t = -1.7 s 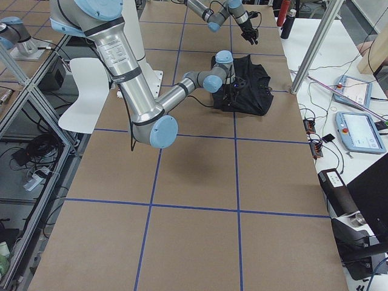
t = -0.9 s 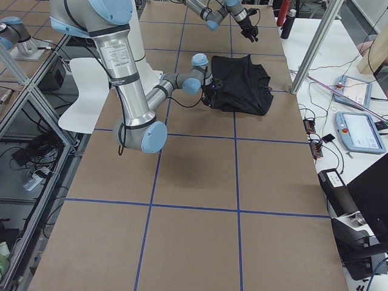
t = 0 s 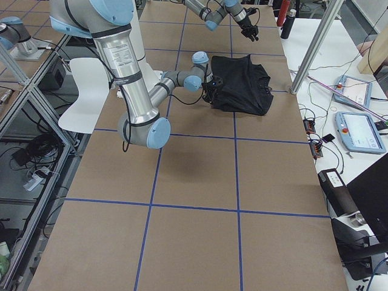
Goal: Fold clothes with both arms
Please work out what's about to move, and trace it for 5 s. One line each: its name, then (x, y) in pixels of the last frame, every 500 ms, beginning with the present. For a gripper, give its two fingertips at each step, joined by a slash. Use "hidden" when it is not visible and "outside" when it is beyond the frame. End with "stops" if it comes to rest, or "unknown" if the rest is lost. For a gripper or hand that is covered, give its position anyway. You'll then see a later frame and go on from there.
black garment: (241, 85) (241, 85) (241, 85) (239, 86) (225, 90) (212, 93) (207, 95) (203, 95) (199, 96) stops
robot's left gripper: (252, 41)/(256, 40) (252, 41)/(256, 41) (252, 42)/(256, 41) (252, 42)/(255, 41) (251, 42)/(255, 42) (249, 41)/(253, 40) (243, 42)/(247, 41) (228, 48)/(232, 48) (206, 57)/(211, 58) (202, 60)/(207, 61) (200, 62)/(205, 63)
robot's right gripper: (216, 99)/(211, 105) (217, 99)/(213, 105) (218, 100)/(214, 105) (216, 102)/(216, 103) (208, 98)/(208, 98) (173, 94)/(173, 94) (151, 89)/(146, 94) (165, 79)/(155, 90) (185, 77)/(175, 88) (189, 79)/(179, 90) (191, 81)/(181, 91)

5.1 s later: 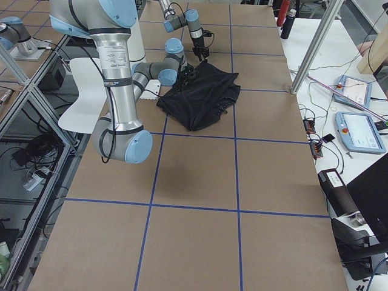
black garment: (199, 96) (202, 95) (204, 94) (211, 93) (224, 91) (231, 91) stops
robot's left gripper: (199, 63)/(204, 64) (199, 64)/(203, 65) (205, 62)/(205, 62) (232, 58)/(232, 58) (258, 63)/(258, 63) (266, 66)/(267, 66) (252, 60)/(258, 59) (235, 44)/(241, 44) (231, 42)/(236, 42) stops
robot's right gripper: (191, 80)/(181, 91) (191, 81)/(181, 91) (191, 81)/(181, 91) (192, 80)/(182, 90) (194, 78)/(184, 89) (197, 74)/(187, 85) (199, 76)/(190, 87) (189, 82)/(188, 92) (186, 94)/(189, 98) (189, 97)/(192, 100) (191, 97)/(193, 99)

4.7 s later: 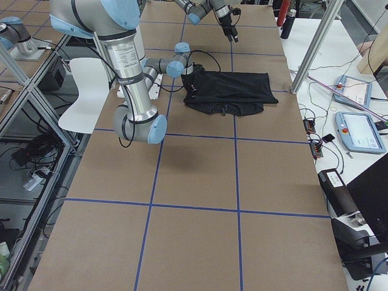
robot's right gripper: (190, 97)/(193, 100) (191, 97)/(194, 100) (192, 99)/(192, 99) (194, 98)/(194, 98) (195, 101)/(195, 101) (188, 106)/(188, 106) (187, 104)/(187, 105) (190, 95)/(186, 103) (194, 97)/(186, 105) (193, 103)/(185, 110) (191, 105)/(183, 112)

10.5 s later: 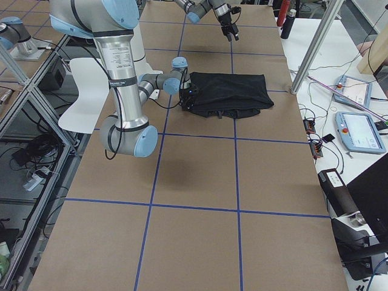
robot's left gripper: (230, 42)/(236, 41) (230, 42)/(236, 41) (217, 48)/(225, 46) (197, 60)/(204, 58) (184, 70)/(190, 70) (180, 75)/(186, 75) (182, 75)/(188, 75) (184, 74)/(190, 74) (184, 75)/(190, 75) stops
robot's right gripper: (190, 111)/(190, 111) (189, 108)/(189, 108) (185, 105)/(185, 105) stops

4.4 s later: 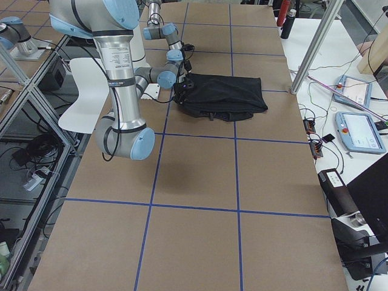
black garment: (221, 96) (221, 96) (220, 96) (220, 96) (220, 94) (219, 93) (221, 92) (225, 90) (229, 90) (233, 91) (233, 93)
robot's left gripper: (184, 76)/(190, 77) (185, 77)/(189, 77) (187, 75)/(187, 75) (185, 70)/(185, 70) (182, 62)/(182, 62) (189, 54)/(189, 54) (203, 49)/(203, 49) (220, 52)/(220, 52) (235, 57)/(235, 57) (247, 61)/(249, 61) (251, 55)/(259, 55)
robot's right gripper: (183, 105)/(182, 106) (183, 105)/(182, 106) (183, 105)/(182, 105) (182, 103)/(182, 103) (178, 95)/(178, 95) (186, 90)/(186, 90) (206, 87)/(205, 88) (217, 89)/(217, 89) (229, 93)/(229, 93) (248, 98)/(247, 99) (263, 92)/(257, 99)

